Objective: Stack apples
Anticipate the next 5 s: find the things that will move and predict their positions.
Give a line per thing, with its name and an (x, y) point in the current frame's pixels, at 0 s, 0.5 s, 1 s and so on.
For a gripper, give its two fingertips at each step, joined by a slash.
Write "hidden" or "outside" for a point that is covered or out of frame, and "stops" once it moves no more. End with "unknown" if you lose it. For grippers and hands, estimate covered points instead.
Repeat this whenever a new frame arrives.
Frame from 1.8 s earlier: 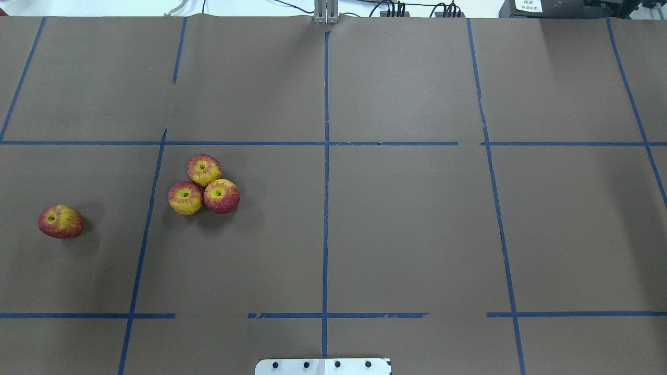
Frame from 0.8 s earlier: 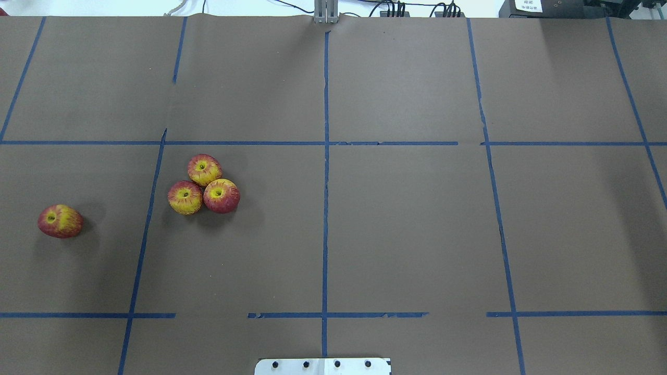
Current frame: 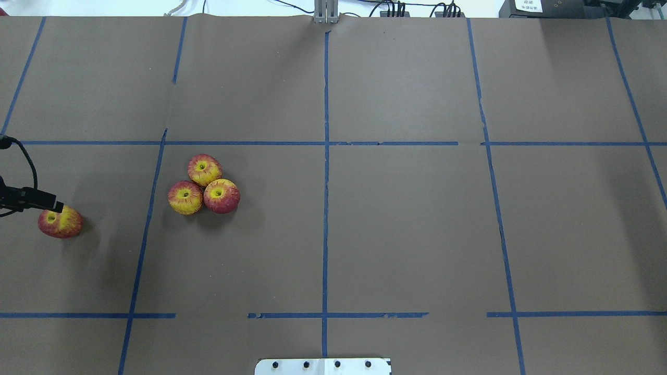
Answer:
red-yellow apple: (60, 221) (60, 221) (60, 221) (60, 221) (69, 216) (107, 194) (177, 172) (193, 182) stops
robot's left gripper: (26, 206)/(62, 208) (25, 215)/(61, 216) (34, 215)/(69, 216) (47, 217)/(82, 219) (57, 221)/(84, 222) (99, 197)/(125, 193) (171, 176)/(200, 171) (185, 186)/(214, 181) stops

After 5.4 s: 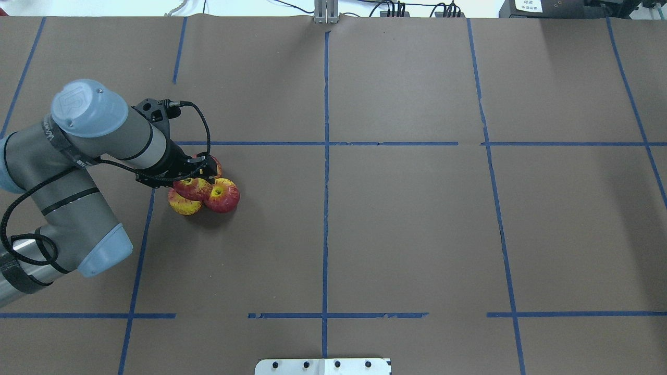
robot's left gripper: (183, 187)/(212, 182) (180, 187)/(214, 181) (175, 185)/(213, 177) (118, 157)/(160, 150) outside/(16, 148) outside outside outside outside stops

